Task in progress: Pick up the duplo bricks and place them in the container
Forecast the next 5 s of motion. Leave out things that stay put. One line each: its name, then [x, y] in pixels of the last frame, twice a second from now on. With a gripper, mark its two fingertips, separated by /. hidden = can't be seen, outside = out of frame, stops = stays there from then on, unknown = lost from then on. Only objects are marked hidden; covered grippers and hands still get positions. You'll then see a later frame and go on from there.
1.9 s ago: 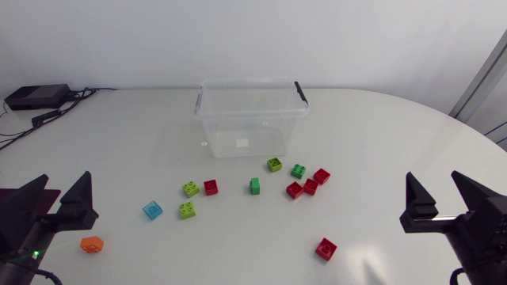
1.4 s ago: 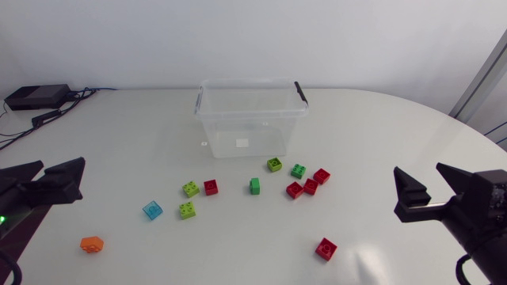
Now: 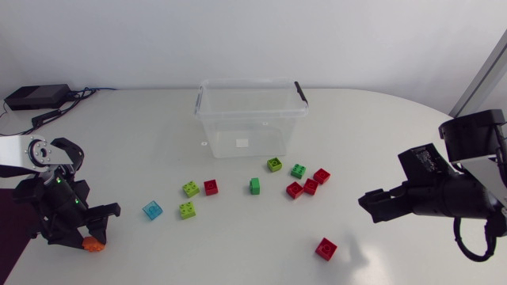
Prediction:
orange duplo brick: [93, 244] [108, 219] [154, 147] [201, 112] [215, 85] [246, 134] stops
translucent blue duplo brick: [152, 210] [152, 210] [152, 210] [152, 210] [152, 210] [152, 210] [152, 210] [152, 210] hidden [149, 179] [178, 126]
red duplo brick: [326, 249] [326, 249] [326, 249] [326, 249] [316, 196] [295, 112] [278, 89] [250, 139] stops
robot's left gripper: [89, 250]/[108, 245] [107, 225]/[121, 224] [149, 152]/[161, 154] [197, 115]/[208, 117] [210, 84]/[225, 86] [163, 88]/[193, 92] [135, 160]/[163, 174] [142, 191]/[160, 212] [149, 204]/[157, 213] [154, 175]/[160, 182] [177, 115]/[185, 121]
robot's right gripper: [355, 206]/[388, 197] [343, 247]/[367, 222] [321, 267]/[338, 237] [323, 257]/[328, 246] [311, 204]/[317, 195] [289, 117]/[298, 111] [273, 91]/[282, 88] [271, 83]/[297, 73] [307, 140]/[334, 129] [324, 172]/[347, 159] [320, 188]/[339, 174]

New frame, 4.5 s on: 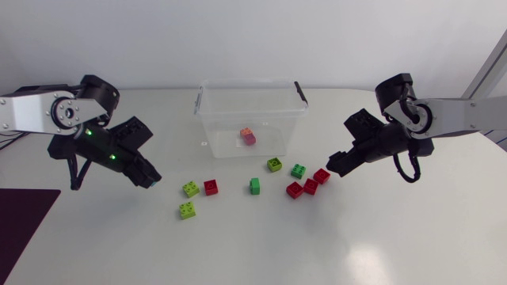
translucent blue duplo brick: [149, 179] [178, 126] [195, 95] [221, 137] stops
red duplo brick: [321, 176] [321, 176] [324, 168] [323, 135] [295, 94] [270, 102] [257, 127] stops
lime duplo brick: [190, 188] [190, 188] [190, 188] [190, 188] [190, 188] [190, 188] [190, 188] hidden [193, 178] [201, 143] [214, 85]
robot's left gripper: [154, 175]/[160, 182] [177, 115]/[185, 121] [210, 89]/[218, 92] [206, 82]/[228, 89] [157, 114]/[182, 125] [175, 167]/[191, 187] [184, 179]/[196, 197] [185, 181]/[193, 195] [188, 189]/[192, 197] [195, 148]/[200, 157] [212, 85]/[221, 90]
robot's right gripper: [324, 172]/[347, 159] [320, 188]/[339, 174] [317, 182]/[324, 176] [318, 149]/[326, 143] [292, 86]/[301, 81] [261, 93]/[278, 85] [275, 109]/[301, 95] [295, 168]/[318, 150] [308, 185]/[328, 167] [308, 199]/[321, 178] [309, 199]/[313, 192]

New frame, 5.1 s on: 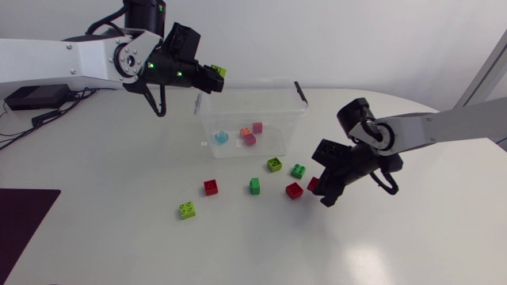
red duplo brick: [314, 185] [298, 145] [282, 105] [273, 90] [275, 111] [276, 128] stops
red duplo brick: [295, 190] [295, 190] [295, 190] [295, 190] [295, 190] [295, 190] [294, 190] [293, 190] [292, 137] [292, 85] [276, 114]
lime duplo brick: [217, 73] [223, 99] [229, 125] [232, 140] [232, 140] [232, 140] [232, 140] [232, 140] [234, 142] stops
lime duplo brick: [187, 210] [187, 210] [187, 210] [187, 210] [187, 209] [188, 205] [196, 151] [205, 86] [220, 110] [235, 135] [235, 135]
robot's left gripper: [215, 80]/[223, 84] [191, 81]/[216, 89] [168, 139]/[190, 157] [176, 185]/[186, 213] [183, 199]/[189, 224] [187, 207]/[189, 216] [199, 153]/[204, 162] [204, 88]/[213, 93] [209, 78]/[231, 85] [192, 106]/[217, 123] [194, 164]/[208, 188]
robot's right gripper: [313, 197]/[317, 189] [313, 148]/[320, 140] [281, 91]/[289, 85] [262, 92]/[282, 80] [287, 144]/[309, 125] [290, 193]/[312, 174] [286, 196]/[306, 183] [289, 197]/[297, 191] [303, 147]/[312, 141] [284, 91]/[294, 87] [262, 86]/[278, 80]

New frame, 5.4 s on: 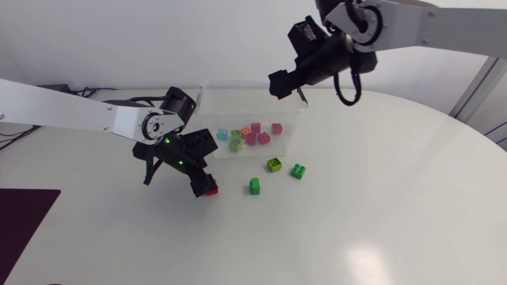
red duplo brick: [211, 187] [211, 187] [212, 165] [220, 125] [229, 104] [228, 129] [234, 130] hidden hidden hidden hidden
green duplo brick: [298, 171] [298, 171] [298, 171] [300, 172] [306, 161] [302, 122] [277, 85] [276, 139] stops
green duplo brick: [254, 186] [254, 186] [254, 186] [254, 186] [254, 186] [254, 186] [254, 186] [254, 186] [254, 186] [254, 186] [251, 140]
robot's left gripper: [206, 169]/[216, 193] [208, 179]/[215, 199] [210, 175]/[213, 184] [224, 118]/[230, 126] [232, 87]/[240, 91] [214, 83]/[241, 95] [232, 142]/[251, 167] [251, 167]/[260, 193] [253, 173]/[256, 197] [253, 185]/[254, 195] [248, 143]/[252, 152]
robot's right gripper: [269, 96]/[295, 85] [304, 163]/[322, 143] [296, 182]/[308, 162] [293, 180]/[301, 167] [305, 169]/[309, 161] [300, 118]/[306, 110] [272, 93]/[281, 88] [271, 114]/[294, 98] [301, 154]/[322, 134] [298, 173]/[320, 154] [267, 184]/[289, 169]

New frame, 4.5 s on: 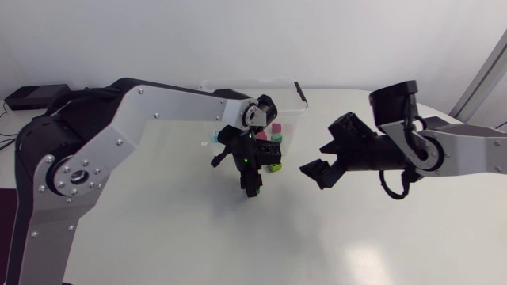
lime duplo brick: [274, 164] [274, 164] hidden [298, 144] [304, 126] hidden [267, 139] [269, 144] [271, 149] stops
green duplo brick: [254, 186] [251, 140] [235, 92] [224, 110] [223, 143] stops
robot's left gripper: [253, 185]/[254, 195] [248, 143]/[252, 152] [230, 91]/[238, 97] [225, 87]/[234, 90] [201, 81]/[229, 90] [150, 78]/[186, 87] [100, 76]/[143, 84] [59, 87]/[109, 96] [30, 117]/[85, 125] [27, 152]/[82, 157] [56, 169]/[101, 173]
robot's right gripper: [298, 173]/[320, 154] [267, 184]/[289, 169] [267, 173]/[280, 166] [283, 167]/[292, 163] [298, 114]/[308, 111] [270, 96]/[280, 93] [260, 98]/[285, 88] [333, 84]/[371, 71] [400, 112]/[446, 102] [410, 148]/[460, 138] [402, 169]/[449, 165]

